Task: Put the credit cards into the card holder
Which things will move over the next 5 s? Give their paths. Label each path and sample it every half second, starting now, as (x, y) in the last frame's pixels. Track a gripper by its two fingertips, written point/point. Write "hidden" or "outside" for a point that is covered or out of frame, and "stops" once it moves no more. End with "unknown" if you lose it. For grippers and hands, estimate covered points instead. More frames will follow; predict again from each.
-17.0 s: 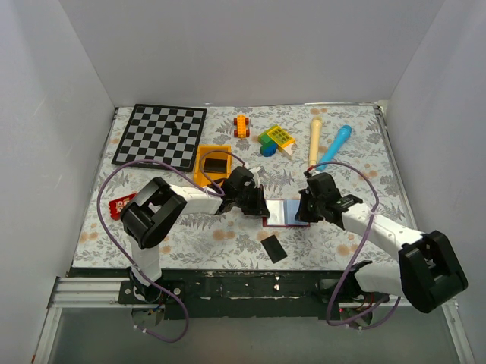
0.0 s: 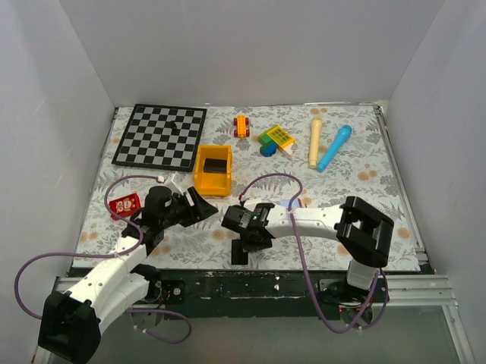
robot's left gripper: (205, 214)/(217, 209) (195, 207)/(205, 200) (195, 207)/(205, 200) (195, 207)/(204, 200) (195, 207)/(204, 200) stops
robot's right gripper: (250, 249)/(261, 247) (233, 243)/(240, 241) (238, 255)/(243, 252) (241, 259)/(246, 255) (245, 261)/(255, 250) (234, 275)/(248, 256) (237, 271)/(250, 252) (238, 269)/(245, 260) (244, 261)/(248, 257) (253, 248)/(257, 244) (250, 263)/(265, 245)

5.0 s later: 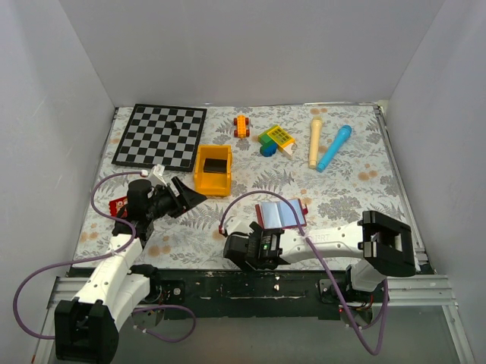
robot's right gripper: (249, 263)/(264, 245) (238, 267)/(252, 247) (244, 262)/(256, 242) (242, 268)/(253, 249) (235, 281)/(244, 260) (239, 276)/(251, 254) (239, 269)/(252, 248) (242, 272)/(253, 250) (244, 270)/(251, 255) (244, 269)/(249, 260) (246, 262)/(248, 258)

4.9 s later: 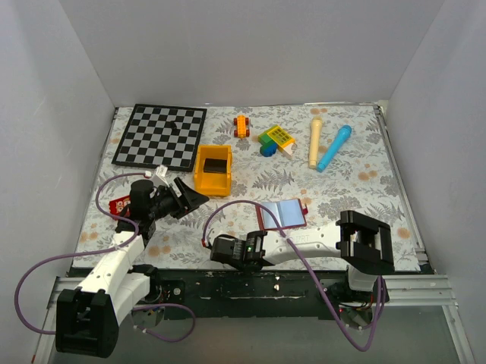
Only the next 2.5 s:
robot's left gripper: (199, 205)/(208, 197) (199, 205)/(208, 198) (206, 194)/(217, 188) (260, 188)/(263, 188) (275, 201)/(276, 201) (271, 217)/(272, 217)
robot's right gripper: (245, 264)/(247, 259) (253, 245)/(253, 245) (277, 216)/(277, 216) (298, 207)/(298, 207) (290, 207)/(290, 207) (290, 207)/(290, 207)

